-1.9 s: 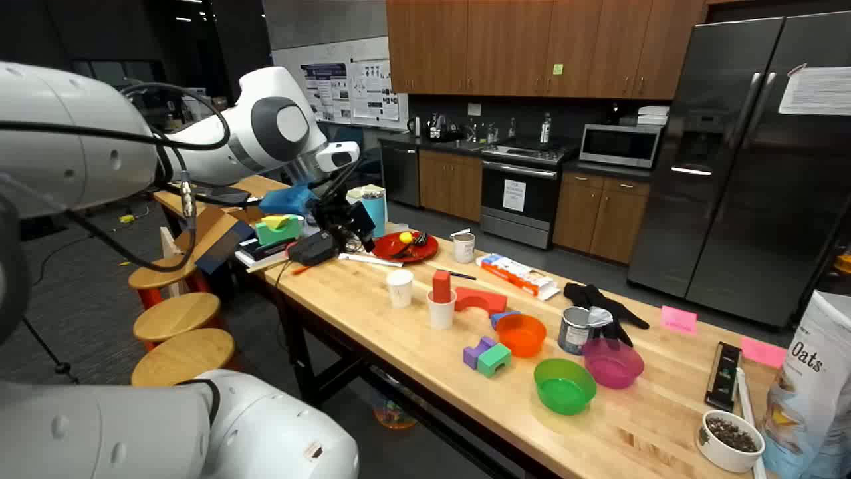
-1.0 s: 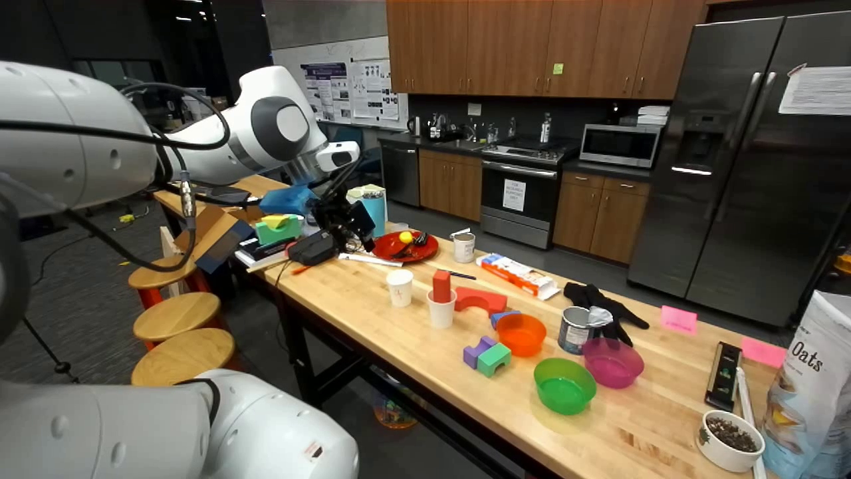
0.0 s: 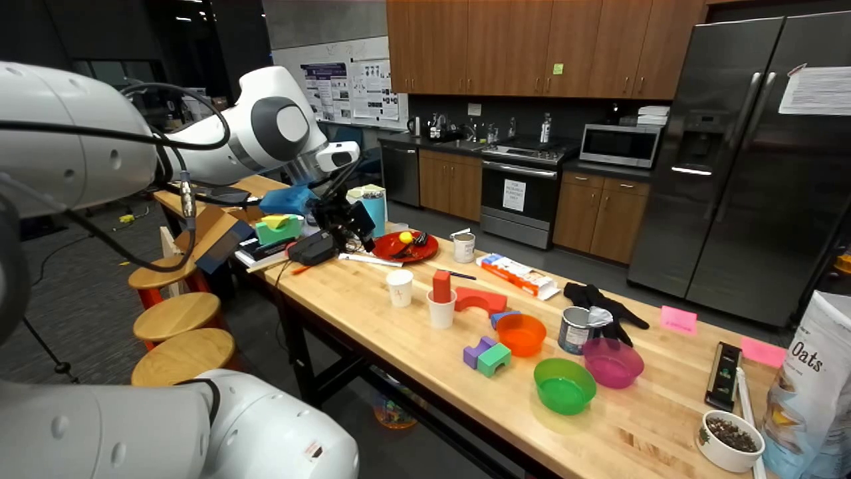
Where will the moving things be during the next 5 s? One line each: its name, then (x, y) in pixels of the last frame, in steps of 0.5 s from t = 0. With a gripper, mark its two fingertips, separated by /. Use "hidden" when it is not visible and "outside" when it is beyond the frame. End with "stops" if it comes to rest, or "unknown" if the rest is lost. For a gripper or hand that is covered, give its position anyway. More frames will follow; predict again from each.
gripper: (373, 251)/(347, 247) (373, 251)/(347, 247) (373, 251)/(347, 247) (373, 251)/(347, 247) (373, 251)/(347, 247) (373, 251)/(347, 247) (419, 213)/(390, 221) (447, 211)/(413, 220) (447, 221)/(415, 228) (446, 243)/(413, 250) (440, 253)/(408, 258)

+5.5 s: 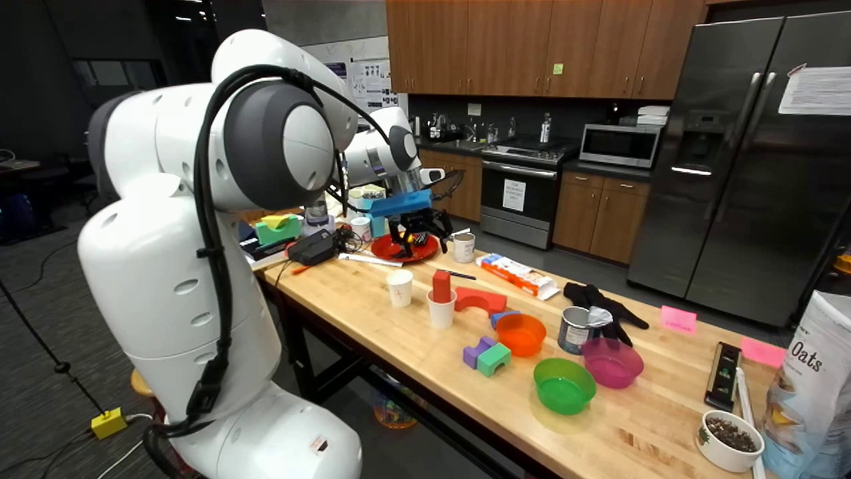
gripper: (445, 254)/(413, 258) (447, 253)/(415, 257) (442, 282)/(411, 281) (443, 286)/(413, 285) (441, 284)/(415, 282) (443, 283)/(415, 282) (449, 274)/(420, 277) (444, 280)/(415, 281) (444, 280)/(415, 280) (448, 273)/(420, 275) (446, 270)/(418, 272)

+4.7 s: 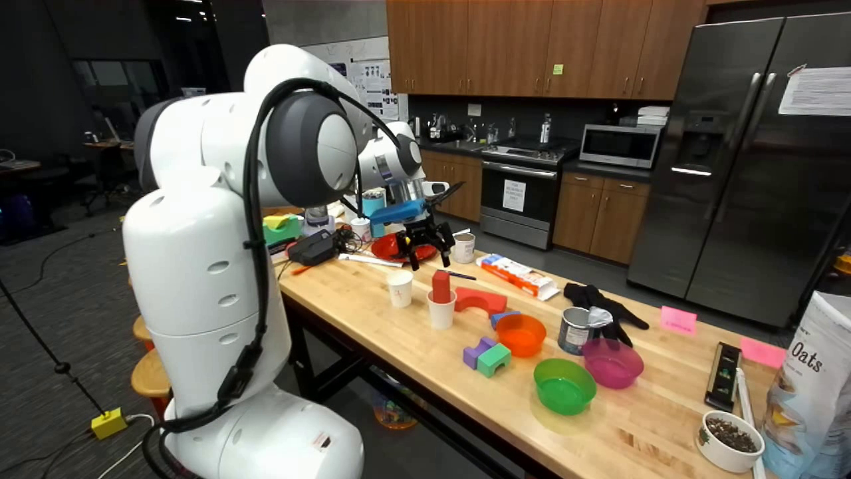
red rectangular block: (441, 297) (441, 297) (441, 297) (441, 296) (441, 295) (441, 285) (440, 256) (438, 227) (421, 211) (395, 219) (387, 241)
gripper: (448, 268)/(419, 271) (447, 274)/(418, 276) (453, 277)/(425, 278) (453, 281)/(426, 281) (447, 288)/(434, 288) (449, 284)/(436, 283) (455, 258)/(442, 258) (450, 214)/(437, 216) (436, 208)/(422, 206) (404, 227)/(390, 223) (393, 245)/(378, 239)

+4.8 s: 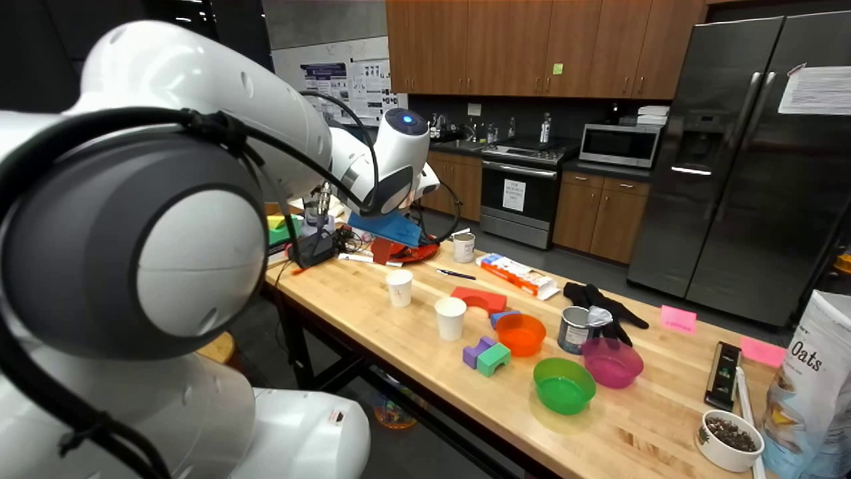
red rectangular block: (386, 241) (389, 241) (398, 241) (403, 243) (405, 246) (407, 248) (407, 251) (408, 255) (408, 258) (401, 269) (397, 278)
gripper: (394, 240)/(379, 235) (398, 241)/(383, 237) (408, 234)/(393, 230) (412, 240)/(398, 237) (414, 242)/(401, 239) (417, 245)/(403, 242) (417, 247)/(404, 244) (418, 251)/(405, 248) (419, 254)/(406, 250) (421, 253)/(405, 249) (429, 248)/(399, 243)

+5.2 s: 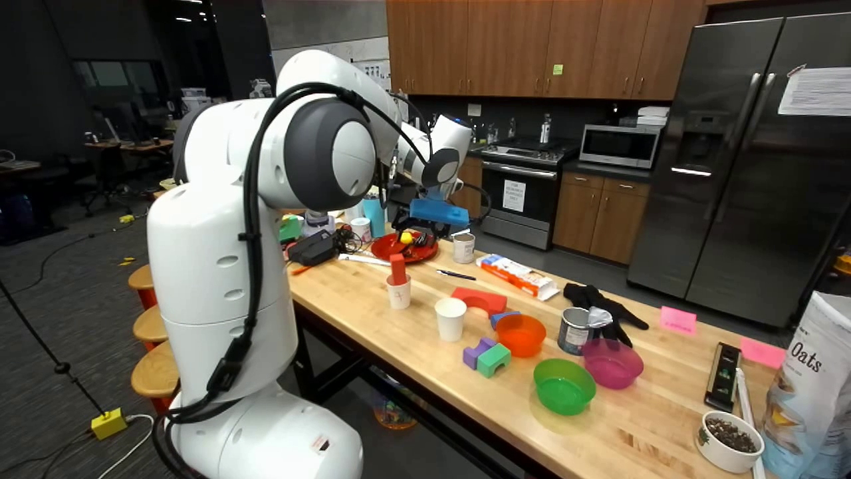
gripper: (430, 247)/(400, 242) (448, 244)/(416, 245) (447, 253)/(413, 253) (445, 260)/(411, 259) (448, 253)/(415, 253) (439, 231)/(405, 237) (411, 218)/(376, 227) (393, 238)/(357, 243) (376, 275)/(342, 272) (398, 270)/(366, 272) (419, 262)/(387, 268)

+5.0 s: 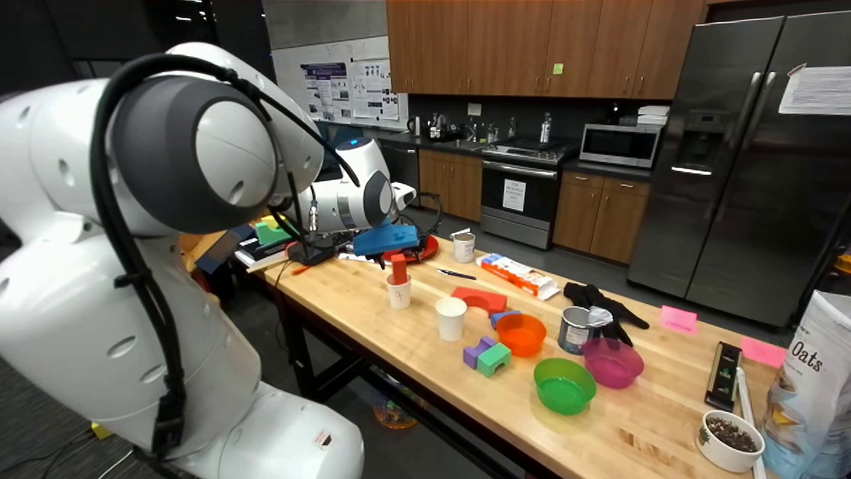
red rectangular block: (399, 278) (399, 278) (399, 278) (399, 278) (399, 278) (399, 278) (399, 278) (398, 279) (406, 275) (417, 263) (432, 241)
white paper cup: (399, 290) (399, 290) (399, 290) (399, 290) (399, 290) (399, 290) (399, 290) (398, 291) (406, 291) (418, 291) (424, 291)
gripper: (419, 262)/(387, 268) (421, 255)/(389, 262) (414, 252)/(383, 258) (411, 256)/(381, 261) (412, 258)/(383, 263) (411, 260)/(383, 265) (410, 262)/(383, 266) (403, 265)/(390, 267) (409, 260)/(398, 263) (418, 247)/(406, 251) (431, 224)/(417, 230)

